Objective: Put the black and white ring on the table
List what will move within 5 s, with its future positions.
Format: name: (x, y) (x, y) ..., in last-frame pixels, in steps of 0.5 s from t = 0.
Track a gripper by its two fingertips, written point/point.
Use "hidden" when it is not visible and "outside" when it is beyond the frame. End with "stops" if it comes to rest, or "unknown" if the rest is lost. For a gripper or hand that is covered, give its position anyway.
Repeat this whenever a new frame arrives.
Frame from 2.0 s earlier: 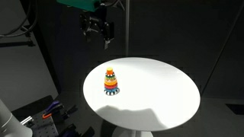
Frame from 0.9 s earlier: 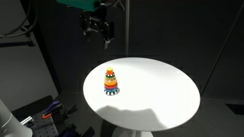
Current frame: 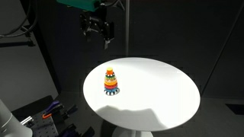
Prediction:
gripper: (104, 49)/(89, 42) (104, 49)/(89, 42) (104, 49)/(89, 42) (104, 49)/(89, 42) (104, 49)/(89, 42) (104, 48)/(89, 42) (107, 43)/(92, 39) (112, 45)/(99, 42) (110, 52)/(98, 49) stops

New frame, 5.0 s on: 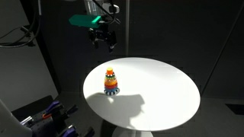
gripper: (110, 53)/(98, 49) (110, 54)/(98, 50) (111, 58)/(99, 54) (113, 62)/(102, 59) (113, 66)/(103, 63) (113, 68)/(103, 65) (113, 68)/(102, 65) (114, 69)/(103, 66) (115, 71)/(104, 68) (115, 72)/(105, 69) (116, 73)/(105, 70)

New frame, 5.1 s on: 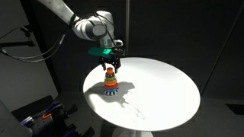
black and white ring: (110, 75) (110, 75) (110, 75) (110, 75) (110, 75) (111, 74) (111, 72) (111, 69) (111, 66) (109, 63) (105, 62)
gripper: (116, 73)/(105, 71) (116, 74)/(105, 71) (116, 74)/(105, 72) (116, 74)/(105, 72) (115, 75)/(106, 73) (115, 75)/(108, 73) (115, 72)/(108, 71) (115, 70)/(108, 68) (115, 66)/(108, 65) (113, 64)/(105, 63) (109, 63)/(102, 62)

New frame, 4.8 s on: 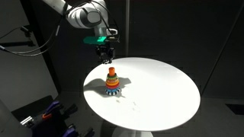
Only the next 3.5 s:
black and white ring: (106, 62) (104, 63) (102, 65) (102, 65) (101, 66) (99, 69) (98, 76) (98, 82)
gripper: (110, 63)/(103, 62) (107, 64)/(100, 63) (106, 66)/(99, 65) (106, 66)/(99, 65) (104, 67)/(97, 66) (102, 70)/(95, 68) (102, 74)/(95, 72) (103, 75)/(94, 73)

